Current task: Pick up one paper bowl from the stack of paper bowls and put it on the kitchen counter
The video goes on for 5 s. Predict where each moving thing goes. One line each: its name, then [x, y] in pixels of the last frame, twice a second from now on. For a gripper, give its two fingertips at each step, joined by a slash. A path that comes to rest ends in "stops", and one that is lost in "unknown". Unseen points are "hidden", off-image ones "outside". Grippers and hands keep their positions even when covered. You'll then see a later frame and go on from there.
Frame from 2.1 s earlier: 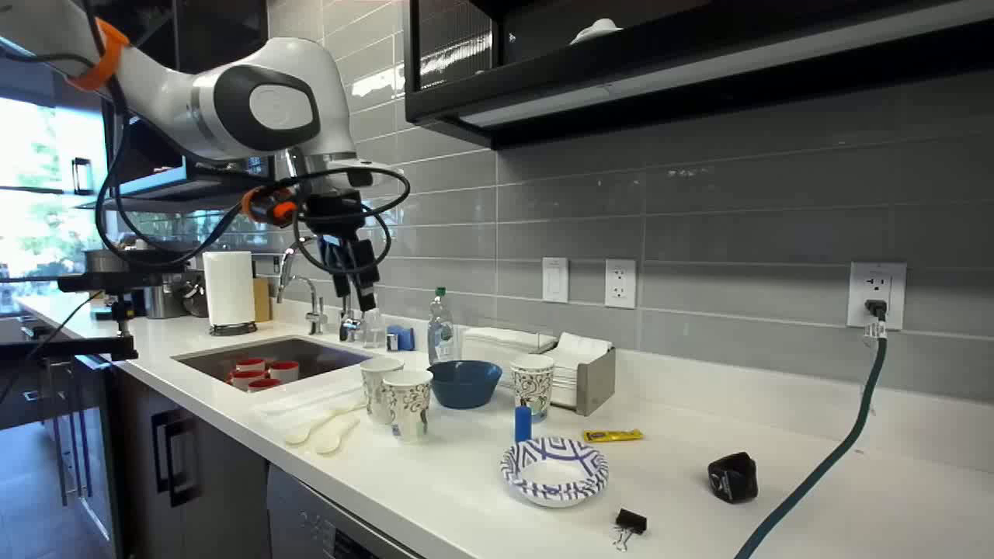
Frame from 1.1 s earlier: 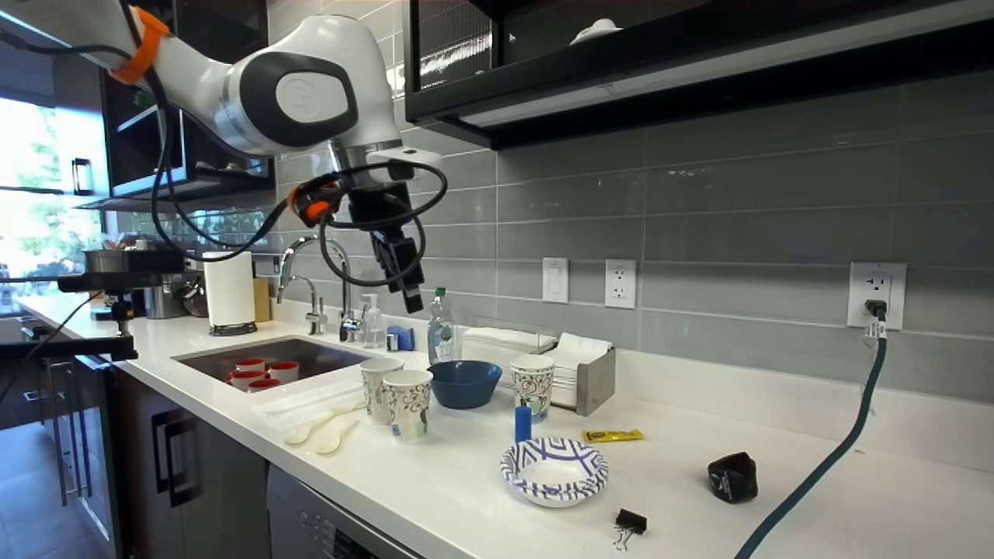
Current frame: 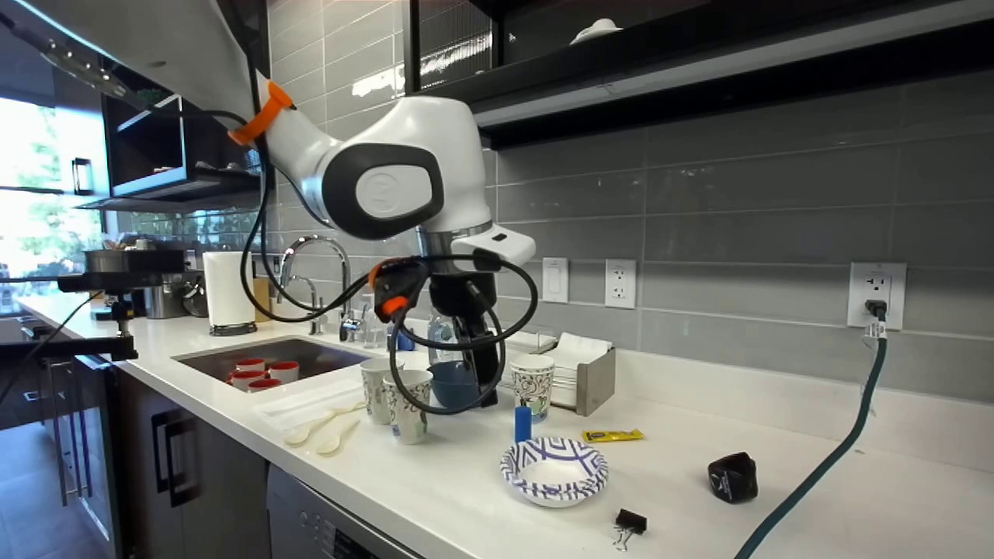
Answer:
blue-patterned paper bowl: [553, 469] [553, 469] [553, 469] [553, 469] [552, 467] [543, 464] [525, 463] [523, 461] [533, 459] [543, 457] [547, 457]
blue-patterned paper bowl: [553, 472] [553, 472] [553, 472] [553, 472] [552, 470] [543, 467] [525, 466] [523, 465] [533, 462] [543, 460] [547, 460]
gripper: [489, 403]/[474, 370] [503, 443]/[479, 406] [516, 465]/[485, 428] [551, 479]/[518, 442] [560, 488]/[532, 458] [558, 486]/[549, 475] [560, 475]/[559, 475] [556, 472]/[556, 472] [537, 481]/[537, 480] [520, 475]/[516, 464] [534, 459]/[527, 429]

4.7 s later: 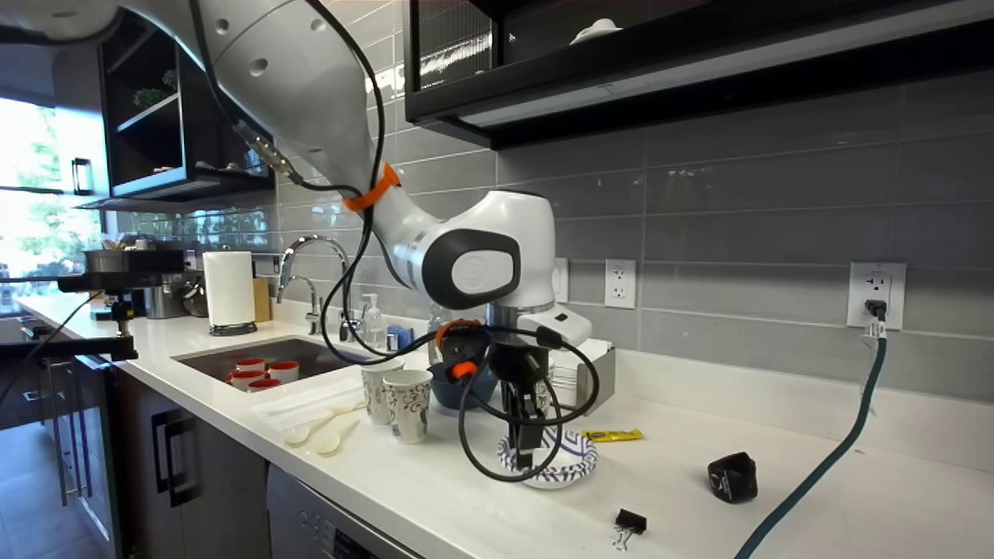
gripper: [525, 465]/[518, 448] [536, 462]/[531, 426] [531, 476]/[532, 437] [532, 473]/[533, 453] [536, 466]/[536, 466] [541, 462]/[541, 462] [539, 461]/[540, 452] [532, 477]/[530, 447] [532, 479]/[526, 444] [537, 470]/[531, 446] [538, 463]/[538, 461]

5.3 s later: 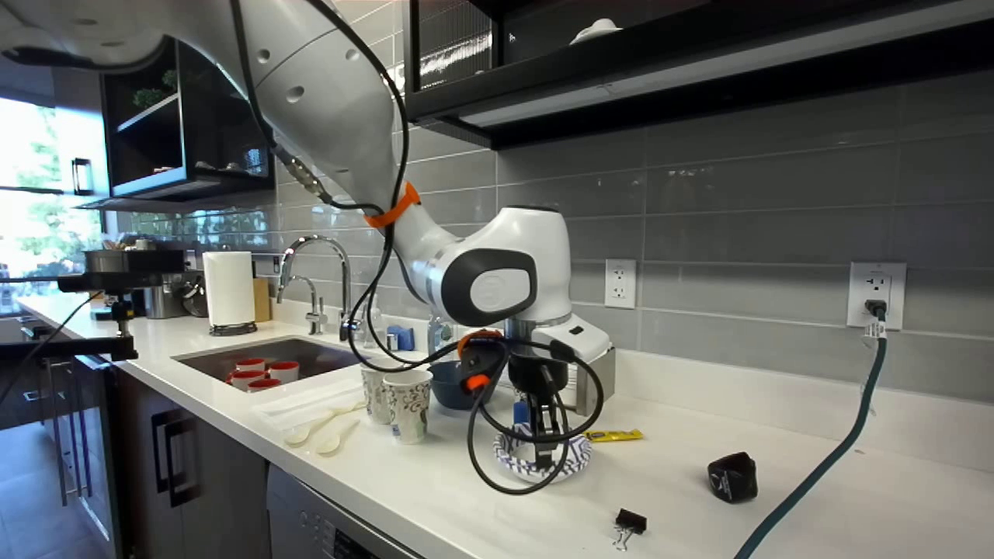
blue-patterned paper bowl: [542, 450] [543, 425] [545, 399] [512, 404] [475, 412] [455, 430] [442, 451] [430, 472] stops
gripper: [544, 465]/[544, 464] [548, 450]/[548, 450] [550, 417]/[550, 416] [532, 407]/[532, 406] [489, 429]/[488, 428] [453, 460]/[453, 459] [450, 484]/[450, 481] [457, 478]/[452, 448] [469, 417]/[458, 372] [471, 374]/[456, 338] [477, 367]/[459, 335]

